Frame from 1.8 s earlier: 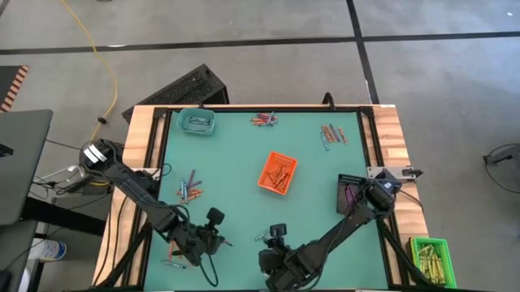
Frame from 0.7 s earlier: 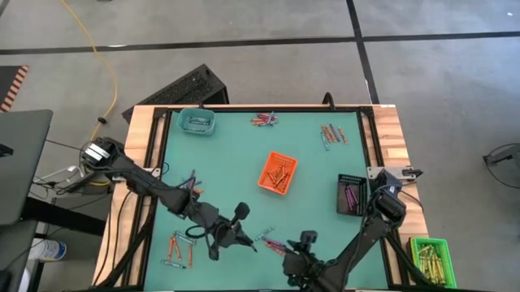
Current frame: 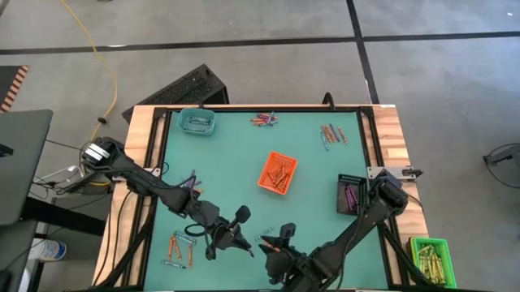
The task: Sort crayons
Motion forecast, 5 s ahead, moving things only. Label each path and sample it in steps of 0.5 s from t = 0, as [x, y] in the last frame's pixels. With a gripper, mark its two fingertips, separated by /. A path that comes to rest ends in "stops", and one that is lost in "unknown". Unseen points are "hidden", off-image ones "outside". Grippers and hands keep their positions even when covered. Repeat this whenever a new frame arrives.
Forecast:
robot's left gripper: [250, 248]/[250, 248] [249, 255]/[249, 255] [249, 255]/[249, 255] [249, 255]/[249, 255] [254, 247]/[252, 250] [252, 234]/[246, 243] [245, 245]/[239, 254] [242, 249]/[236, 258] [239, 251]/[233, 260] [237, 251]/[231, 260] [241, 243]/[236, 252]
robot's right gripper: [260, 245]/[262, 237] [251, 260]/[251, 252] [246, 264]/[246, 256] [245, 263]/[245, 261] [247, 257]/[247, 257] [277, 223]/[277, 223] [308, 198]/[308, 198] [339, 187]/[339, 187] [350, 189]/[351, 189] [347, 190]/[352, 188] [339, 191]/[345, 187]

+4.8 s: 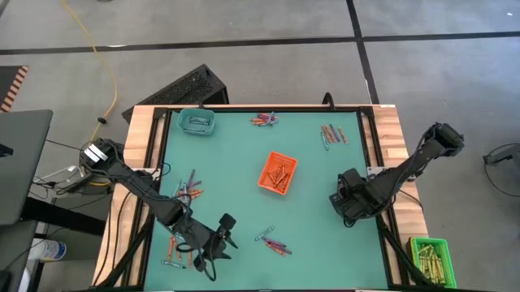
teal crayon: [264, 234] [264, 234] [264, 234] [264, 234] [264, 234] [264, 234] [263, 234] [261, 235] [260, 236] [254, 241] [253, 245]
robot's left gripper: [238, 248]/[232, 257] [248, 247]/[243, 256] [255, 239]/[253, 249] [255, 236]/[253, 246] [253, 236]/[251, 245] [253, 236]/[251, 245] [252, 235]/[250, 245] [252, 235]/[250, 245] [252, 231]/[250, 241] [252, 231]/[251, 241] [252, 239]/[247, 247]
robot's right gripper: [343, 189]/[348, 186] [328, 199]/[332, 195] [301, 235]/[302, 228] [280, 245]/[280, 237] [270, 237]/[269, 230] [272, 231]/[271, 224] [271, 233]/[270, 228] [270, 232]/[270, 232] [269, 232]/[269, 232] [268, 230]/[268, 230] [267, 237]/[267, 237]

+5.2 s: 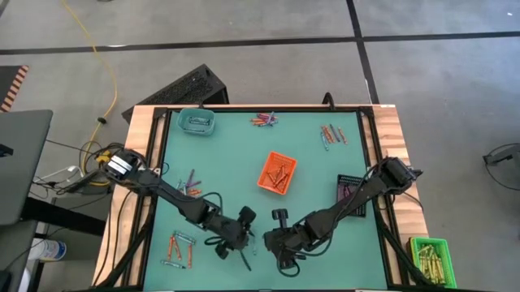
robot's left gripper: [254, 236]/[249, 244] [256, 236]/[249, 242] [255, 239]/[249, 243] [250, 241]/[250, 241] [247, 239]/[247, 239] [240, 218]/[240, 218] [224, 176]/[224, 176] [200, 138]/[200, 138] [198, 124]/[198, 124] [197, 121]/[197, 121] [195, 117]/[196, 122]
robot's right gripper: [269, 240]/[269, 240] [274, 252]/[274, 252] [274, 263]/[274, 263] [274, 261]/[274, 261] [276, 264]/[276, 264] stops

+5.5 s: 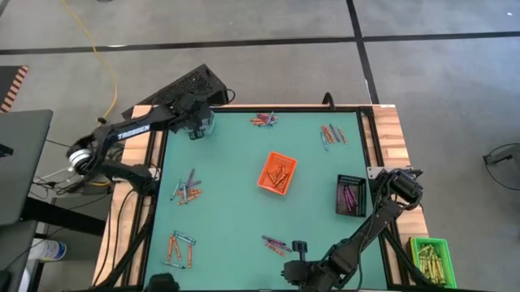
orange crayon: [275, 249] [275, 249] [275, 249] [275, 249] [271, 251] [268, 251] [266, 249] [264, 247] [276, 219] hidden hidden
robot's left gripper: [197, 109]/[199, 116] [215, 143]/[216, 151] [228, 190]/[226, 198] [237, 227]/[234, 234] [239, 233]/[235, 240] [240, 233]/[236, 241] [240, 233]/[236, 241] [240, 233]/[236, 241] [240, 242]/[236, 250] [240, 247]/[236, 255] [244, 260]/[241, 269]
robot's right gripper: [282, 274]/[282, 273] [278, 272]/[279, 267] [279, 261]/[279, 257] [279, 257]/[280, 253] [278, 257]/[279, 253] [277, 258]/[277, 257] [273, 260]/[273, 260] [274, 250]/[274, 250] [286, 221]/[286, 220] [288, 190]/[288, 190] [287, 173]/[287, 173]

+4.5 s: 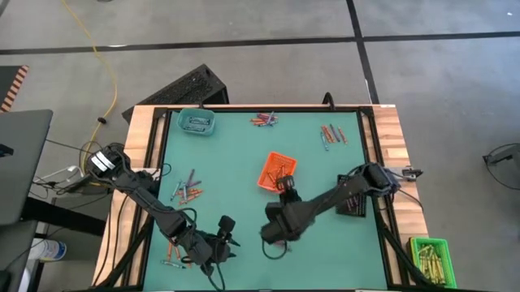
robot's left gripper: [240, 247]/[236, 255] [244, 260]/[241, 269] [243, 262]/[240, 271] [242, 262]/[239, 271] [242, 259]/[239, 268] [254, 245]/[252, 253] [265, 231]/[262, 239] [266, 232]/[264, 240] [266, 232]/[264, 240] [267, 232]/[266, 239] [265, 235]/[265, 235]
robot's right gripper: [288, 190]/[288, 190] [287, 173]/[287, 173] [285, 167]/[285, 167] [285, 173]/[283, 171] [287, 165]/[281, 160] [299, 217]/[298, 210] [315, 262]/[316, 254] [322, 274]/[324, 266] stops

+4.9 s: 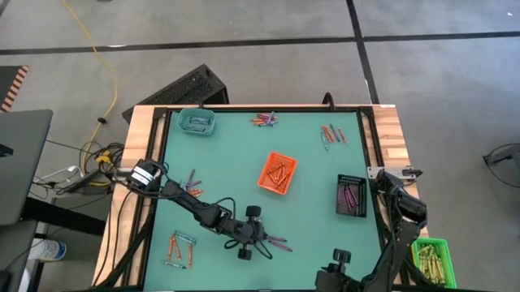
purple crayon: [276, 238] [279, 235] [282, 231] [284, 229] [282, 234] [280, 239] [279, 242] [278, 241] [279, 241] [280, 239] [283, 236]
robot's left gripper: [265, 235]/[265, 236] [266, 232]/[266, 232] [270, 224]/[270, 224] [276, 228]/[276, 228] [269, 231]/[269, 231] [270, 232]/[268, 238] [270, 232]/[268, 237] [272, 231]/[270, 236] [272, 230]/[270, 235] [273, 231]/[271, 235] [275, 230]/[275, 231]
robot's right gripper: [321, 275]/[322, 267] [321, 276]/[322, 268] [321, 275]/[322, 267] [304, 264]/[307, 256] [298, 257]/[301, 250] [294, 258]/[297, 250] stops

